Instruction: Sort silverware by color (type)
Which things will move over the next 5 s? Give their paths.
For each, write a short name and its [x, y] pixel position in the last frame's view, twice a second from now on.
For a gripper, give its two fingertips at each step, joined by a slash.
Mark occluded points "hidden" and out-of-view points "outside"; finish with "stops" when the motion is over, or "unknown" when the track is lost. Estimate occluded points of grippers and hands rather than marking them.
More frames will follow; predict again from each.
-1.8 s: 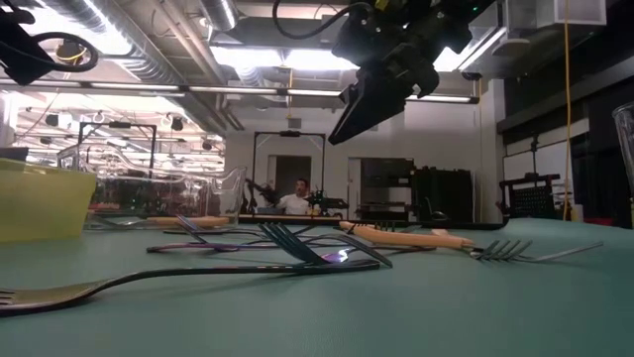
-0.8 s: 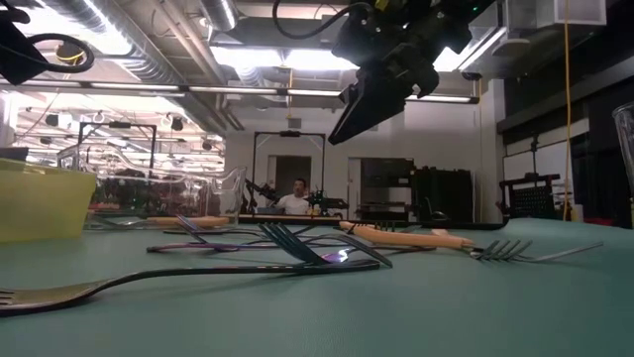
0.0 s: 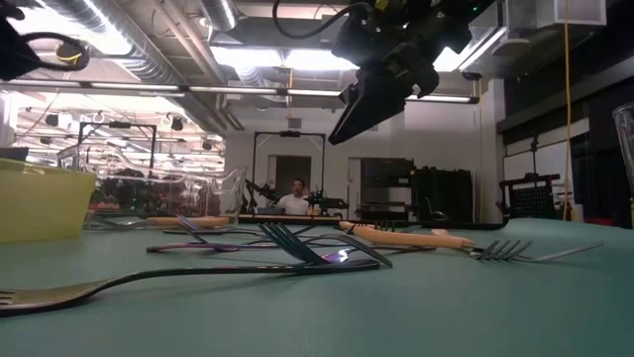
robot's left gripper: outside outside [75, 87]/[82, 81] [146, 97]/[154, 93] [152, 97]/[161, 94] [156, 97]/[165, 94] stops
robot's right gripper: [337, 139]/[332, 142] [338, 144]/[334, 146] [372, 171]/[376, 174] [383, 188]/[389, 190] [374, 184]/[385, 187] [374, 184]/[386, 187] [387, 208]/[399, 210] [374, 220]/[386, 224] [374, 242]/[386, 244] [380, 245]/[384, 246] [382, 245]/[382, 245]

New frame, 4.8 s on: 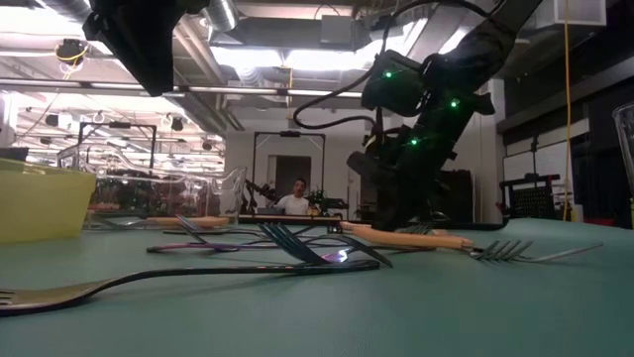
iridescent metal fork: [369, 232] [369, 231] [369, 230] [369, 228] [361, 223] [333, 190] [294, 141] [277, 107] [261, 82] [253, 66] [250, 61]
robot's left gripper: [160, 97]/[169, 93] [160, 97]/[169, 93] [160, 97]/[169, 93] [160, 97]/[169, 93] [158, 97]/[167, 93] [124, 94]/[129, 90] [139, 64]/[146, 55] [189, 58]/[198, 44] [194, 54]/[204, 37] stops
robot's right gripper: [381, 246]/[382, 246] [382, 245]/[382, 245] [369, 235]/[369, 235] [366, 233]/[366, 233] [362, 231]/[362, 231] [321, 186]/[321, 186] [289, 140]/[289, 140] [268, 104]/[268, 104] [256, 83]/[256, 83] [247, 65]/[247, 65] [247, 62]/[247, 62]

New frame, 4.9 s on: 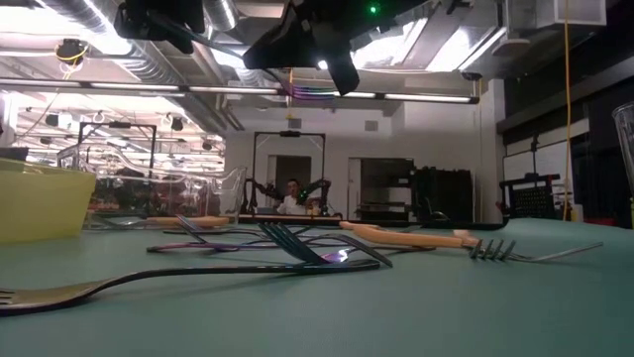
iridescent metal fork: [251, 61] [250, 60] [250, 60] [250, 60] [240, 60] [148, 63] [39, 86] [7, 110] hidden hidden hidden
robot's left gripper: [191, 53]/[200, 35] [192, 50]/[199, 38] [196, 44]/[196, 43] [196, 44]/[196, 44] [191, 45]/[192, 45] [114, 22]/[114, 22] outside outside outside outside outside
robot's right gripper: [247, 64]/[247, 64] [246, 61]/[246, 61] [246, 61]/[246, 61] [246, 61]/[246, 61] [246, 66]/[246, 55] [259, 54]/[259, 42] [270, 71]/[269, 59] [281, 97]/[279, 86] [288, 125]/[286, 119] stops

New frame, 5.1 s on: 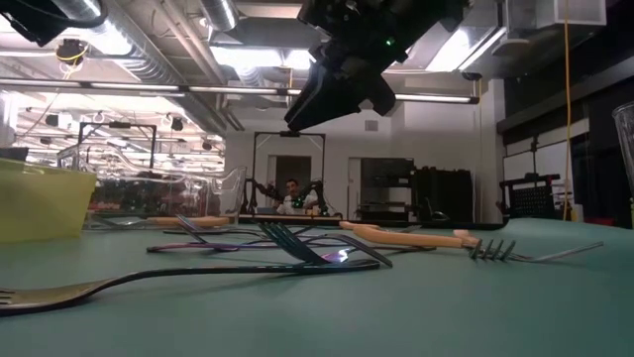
robot's left gripper: outside outside outside outside outside outside outside outside [196, 109]/[196, 101] [314, 98]/[313, 93] [365, 70]/[365, 67]
robot's right gripper: [291, 129]/[288, 123] [291, 129]/[288, 123] [291, 129]/[288, 123] [291, 129]/[288, 123] [291, 129]/[288, 123] [292, 132]/[290, 127] [313, 153]/[310, 147] [350, 155]/[344, 150] [393, 138]/[385, 134] [430, 109]/[423, 107] [431, 108]/[424, 106]

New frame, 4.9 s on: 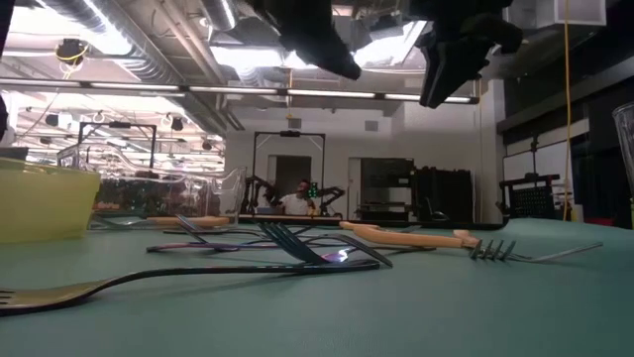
wooden-handled fork: [464, 245] [464, 245] [464, 245] [464, 245] [464, 245] [464, 245] [460, 243] [460, 243] [459, 242] [450, 200] [418, 146]
robot's left gripper: [359, 75]/[359, 72] [396, 111]/[394, 109] [422, 187]/[419, 186] [458, 161]/[457, 161] [454, 220]/[451, 222] [452, 229]/[450, 231] [439, 247]/[437, 250] [442, 245]/[440, 248] [442, 245]/[441, 247] [439, 213]/[439, 214] [416, 140]/[417, 139]
robot's right gripper: [431, 108]/[424, 106] [432, 108]/[425, 107] [430, 108]/[424, 106] [430, 108]/[424, 106] [430, 108]/[425, 107] [429, 107]/[424, 106] [429, 107]/[424, 106] [430, 107]/[424, 106] [430, 107]/[424, 106] [443, 99]/[437, 99] [467, 68]/[461, 69]

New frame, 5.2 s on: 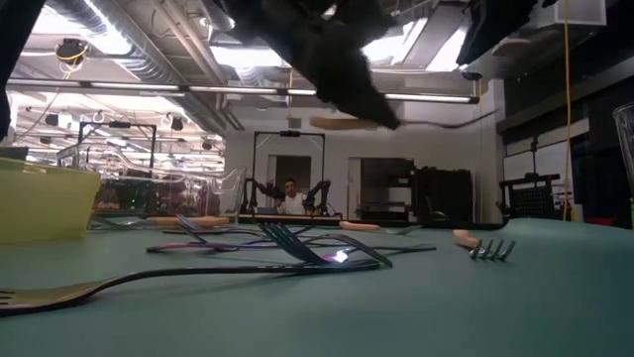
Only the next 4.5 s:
wooden-handled fork: [399, 123] [297, 112] [237, 127] [212, 126] [191, 124] [184, 132] [186, 130] [202, 124] [248, 109] [293, 94]
robot's left gripper: [394, 124]/[394, 123] [309, 119]/[306, 121] [233, 118]/[229, 120] [206, 112]/[201, 114] [183, 108]/[177, 110] [175, 117]/[170, 118] [175, 117]/[170, 118] [189, 110]/[184, 112] [250, 104]/[246, 107] [285, 87]/[282, 91]
robot's right gripper: [465, 63]/[460, 64] [448, 52]/[444, 54] [440, 58]/[437, 60] [430, 54]/[427, 57] [419, 78]/[415, 80] [419, 81]/[414, 82] [413, 77]/[409, 78] [393, 63]/[389, 66] [353, 69]/[350, 75] [319, 78]/[318, 84]

